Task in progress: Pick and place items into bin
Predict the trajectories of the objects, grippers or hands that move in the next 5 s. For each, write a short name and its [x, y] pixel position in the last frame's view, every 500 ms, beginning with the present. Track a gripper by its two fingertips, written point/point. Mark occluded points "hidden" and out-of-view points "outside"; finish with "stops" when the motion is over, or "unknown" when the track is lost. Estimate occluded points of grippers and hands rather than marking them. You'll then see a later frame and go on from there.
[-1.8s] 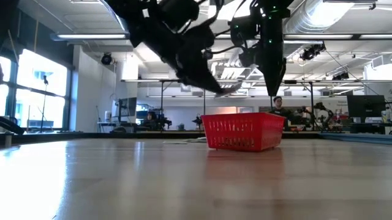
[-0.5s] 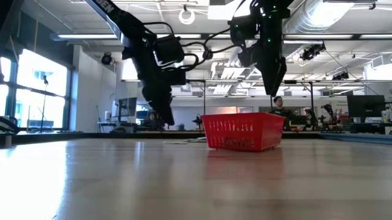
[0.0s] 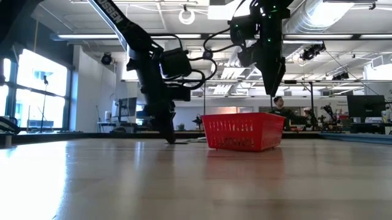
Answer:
grey flat packet: [175, 143] [182, 142] [185, 144] [184, 144] [192, 125] [201, 106] hidden hidden hidden hidden hidden
robot's left gripper: [173, 142]/[172, 144] [178, 141]/[178, 141] [184, 138]/[184, 138] [181, 131]/[184, 132] [182, 149]/[185, 151] [189, 142]/[190, 142] [254, 90]/[258, 84] [183, 83]/[197, 72] [156, 99]/[166, 90] [167, 95]/[174, 86] [168, 94]/[175, 85]
robot's right gripper: [269, 94]/[273, 96] [269, 94]/[271, 96] [278, 81]/[279, 83] [298, 59]/[302, 62] [302, 58]/[302, 56] [299, 58]/[297, 54] [297, 57]/[295, 54] [307, 66]/[304, 69] [235, 109]/[245, 112] [237, 131]/[239, 130] [236, 143]/[235, 141]

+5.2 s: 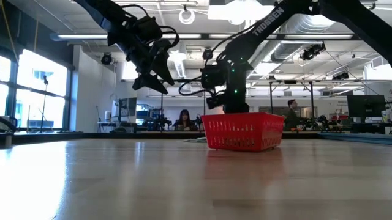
white printed packet: hidden hidden hidden [238, 98] [257, 100] [272, 111] hidden hidden hidden hidden hidden
robot's left gripper: [168, 94]/[174, 85] [170, 92]/[176, 83] [171, 91]/[177, 83] [170, 92]/[176, 84] [173, 99]/[181, 92] [184, 117]/[193, 110] [188, 129]/[194, 127] [194, 138]/[201, 137] [198, 137]/[201, 137] [185, 131]/[187, 131] [181, 140]/[185, 140]
robot's right gripper: [234, 140]/[233, 138] [228, 141]/[230, 140] [234, 138]/[234, 138] [247, 96]/[247, 96] [272, 97]/[272, 97] [265, 106]/[267, 110] [274, 94]/[280, 100] [278, 94]/[285, 98] [278, 94]/[286, 98] [278, 94]/[286, 98] [282, 95]/[289, 99]

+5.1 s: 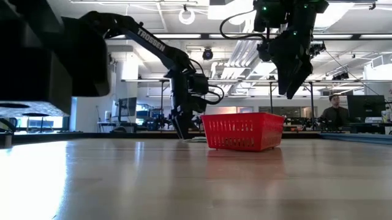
red plastic basket: [243, 131] [243, 131] [240, 131] [213, 131] stops
pale green packet: [193, 141] [212, 115] [229, 92] hidden hidden hidden hidden hidden hidden hidden hidden
grey flat packet: hidden hidden hidden [236, 143] [236, 143] [236, 143] [236, 143] [237, 143] [236, 113] hidden hidden
robot's left gripper: [182, 140]/[185, 140] [178, 132]/[179, 132] [232, 104]/[232, 102] [201, 118]/[206, 118] [190, 64]/[195, 63] [167, 72]/[174, 65] [161, 80]/[168, 74] [161, 81]/[167, 74] [162, 81]/[168, 74] [162, 106]/[170, 102] [171, 126]/[179, 120]
robot's right gripper: [282, 95]/[289, 99] [281, 96]/[289, 99] [303, 92]/[304, 93] [300, 67]/[302, 71] [270, 81]/[274, 86] [249, 127]/[251, 128] [233, 143]/[236, 142] [240, 152]/[242, 152] [254, 116]/[254, 116] [208, 98]/[210, 102] [236, 94]/[247, 97]

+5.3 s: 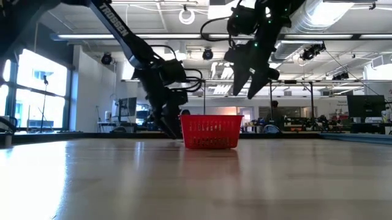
robot's left gripper: [174, 139]/[180, 137] [182, 140]/[183, 140] [161, 138]/[161, 138] [177, 74]/[178, 72] [164, 67]/[164, 67] [166, 66]/[167, 66] [166, 66]/[167, 66] [166, 66]/[167, 66] [167, 66]/[167, 65] [167, 66]/[168, 65] [156, 80]/[156, 80]
robot's right gripper: [235, 95]/[247, 98] [239, 97]/[251, 98] [242, 99]/[255, 101] [215, 122]/[231, 126] [210, 138]/[225, 139] [219, 138]/[222, 138] [217, 132]/[219, 132] [213, 136]/[226, 138] [221, 139]/[229, 140] [245, 135]/[245, 135] [223, 100]/[224, 101]

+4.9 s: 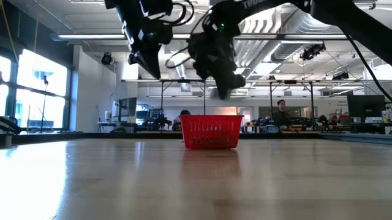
red plastic basket: [211, 131] [212, 131] [212, 131] [210, 131] [199, 131] stops
dark flat packet: hidden hidden hidden hidden [225, 142] [232, 142] [239, 142] stops
robot's left gripper: [158, 78]/[159, 78] [138, 63]/[139, 62] [164, 86]/[165, 85] [183, 116]/[184, 115] [182, 119]/[183, 118] [153, 109]/[154, 108] [176, 102]/[177, 101] [186, 122]/[192, 119] [185, 137]/[191, 137] [169, 137]/[169, 137] [183, 94]/[183, 94]
robot's right gripper: [226, 99]/[227, 99] [222, 115]/[223, 115] [250, 95]/[251, 99] [221, 117]/[228, 120] [220, 121]/[225, 123] [214, 137]/[219, 139] [222, 121]/[227, 125] [244, 92]/[250, 95] [247, 92]/[253, 94] [252, 94]/[258, 95] [253, 94]/[258, 95]

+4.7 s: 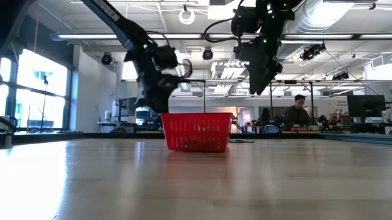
white flat packet: [235, 141] [235, 141] [235, 141] [235, 141] [235, 141] [235, 141] [235, 141] [235, 139] [238, 132] [221, 79] hidden
robot's left gripper: [167, 121]/[168, 121] [187, 87]/[187, 85] [192, 101]/[197, 94] [148, 94]/[153, 90] [138, 102]/[142, 100] [134, 110]/[139, 108] [136, 109]/[141, 107] [138, 109]/[142, 107] [139, 109]/[144, 106] [150, 106]/[157, 104] [167, 108]/[175, 102]
robot's right gripper: [252, 94]/[258, 95] [258, 94]/[262, 96] [262, 93]/[264, 96] [239, 111]/[238, 110] [241, 136]/[238, 133] [239, 138]/[237, 135] [240, 142]/[240, 140] [239, 138]/[239, 138] [244, 129]/[244, 129] [231, 77]/[231, 77] [217, 87]/[217, 94]

